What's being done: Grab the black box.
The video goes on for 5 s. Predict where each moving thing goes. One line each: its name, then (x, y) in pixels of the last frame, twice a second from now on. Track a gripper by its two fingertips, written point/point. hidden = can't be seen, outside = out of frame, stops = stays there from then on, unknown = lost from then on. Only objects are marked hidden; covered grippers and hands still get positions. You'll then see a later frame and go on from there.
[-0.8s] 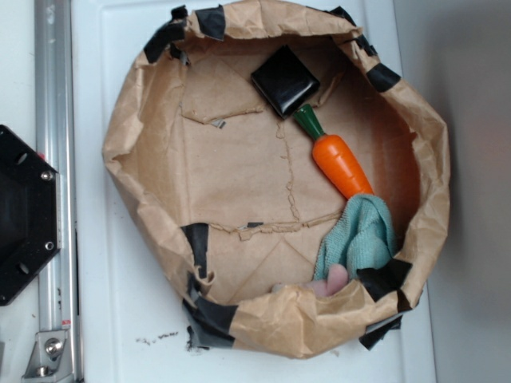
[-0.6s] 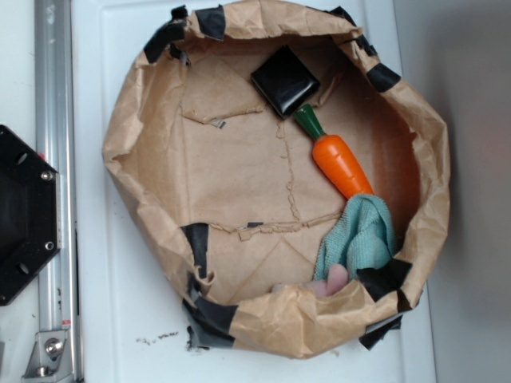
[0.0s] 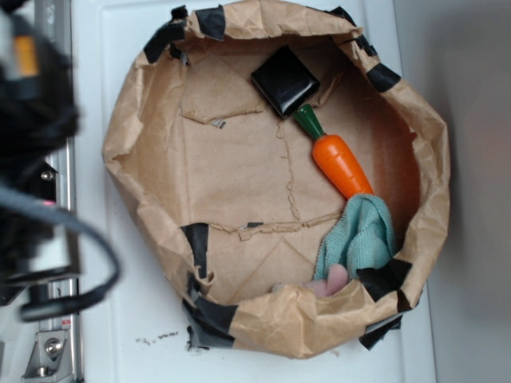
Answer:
black robot gripper: (68, 120)/(44, 195) (263, 113)/(226, 171) (278, 97)/(236, 148) (294, 81)/(247, 126) (294, 70)/(248, 109) (297, 72)/(252, 109) (315, 82)/(273, 114) (319, 75)/(279, 104) (312, 63)/(272, 92) (297, 64)/(257, 95) (291, 67)/(252, 99)

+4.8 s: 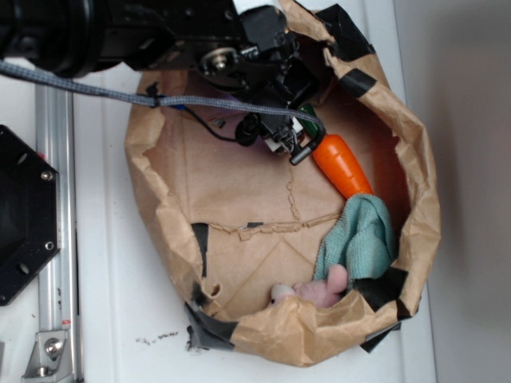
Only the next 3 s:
black box: (285, 81) (292, 84) (299, 87) (304, 94) (297, 118) (290, 141) (283, 165)
orange toy carrot: (337, 158) (346, 154) (354, 150) (360, 147) (355, 151) (350, 154) (346, 157)
black robot gripper: (286, 65)/(246, 99) (298, 69)/(261, 100) (310, 72)/(276, 100) (317, 79)/(285, 105) (308, 98)/(275, 129) (299, 117)/(264, 153) (289, 136)/(254, 177)

